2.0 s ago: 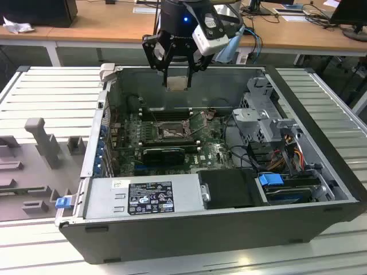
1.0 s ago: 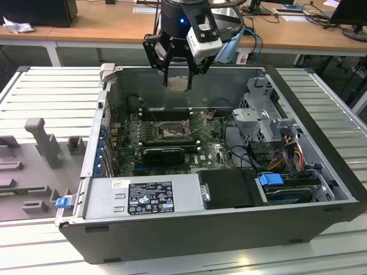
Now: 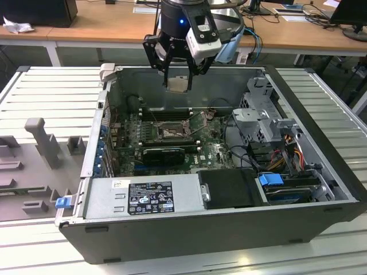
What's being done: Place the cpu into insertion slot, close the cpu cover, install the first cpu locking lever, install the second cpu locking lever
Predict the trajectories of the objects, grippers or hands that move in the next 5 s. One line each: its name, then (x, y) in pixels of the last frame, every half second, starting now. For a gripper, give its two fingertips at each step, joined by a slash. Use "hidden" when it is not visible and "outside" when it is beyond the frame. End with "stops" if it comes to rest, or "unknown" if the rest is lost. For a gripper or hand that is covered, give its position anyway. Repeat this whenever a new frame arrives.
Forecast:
gripper: (188, 95)/(168, 92) (189, 95)/(168, 92) (189, 96)/(169, 92) (189, 97)/(170, 92) (190, 97)/(170, 92) (190, 98)/(171, 91) (190, 98)/(172, 91) (190, 98)/(172, 91) (190, 99)/(173, 91) stops

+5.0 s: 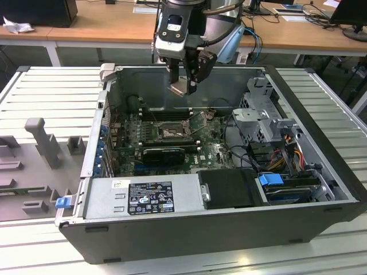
silver square CPU: (182, 87) (182, 87) (183, 87) (183, 89) (184, 91) (184, 94) (184, 95) (185, 97) stops
gripper: (190, 100)/(175, 91) (190, 101)/(176, 91) (190, 101)/(177, 91) (190, 102)/(178, 91) (189, 105)/(179, 94) (189, 108)/(181, 95) (188, 110)/(182, 97) (187, 112)/(183, 99) stops

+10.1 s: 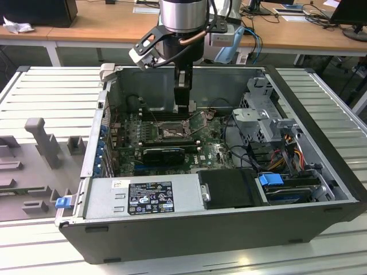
silver square CPU: (185, 107) (184, 108) (184, 109) (182, 111) (180, 113) (177, 114) (176, 116) (175, 119) (175, 121) (174, 123) (173, 125)
gripper: (184, 121)/(185, 108) (184, 122)/(185, 109) (184, 124)/(185, 111) (184, 126)/(183, 113) (179, 128)/(178, 115) (177, 130)/(176, 117) (176, 132)/(175, 118) (175, 133)/(174, 120) (174, 136)/(173, 123) (174, 138)/(173, 125) (173, 139)/(172, 126)

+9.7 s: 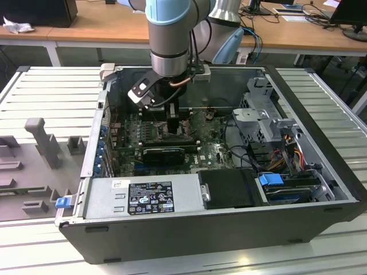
gripper: (173, 142)/(171, 128) (173, 137)/(172, 132) (172, 135)/(172, 134) stops

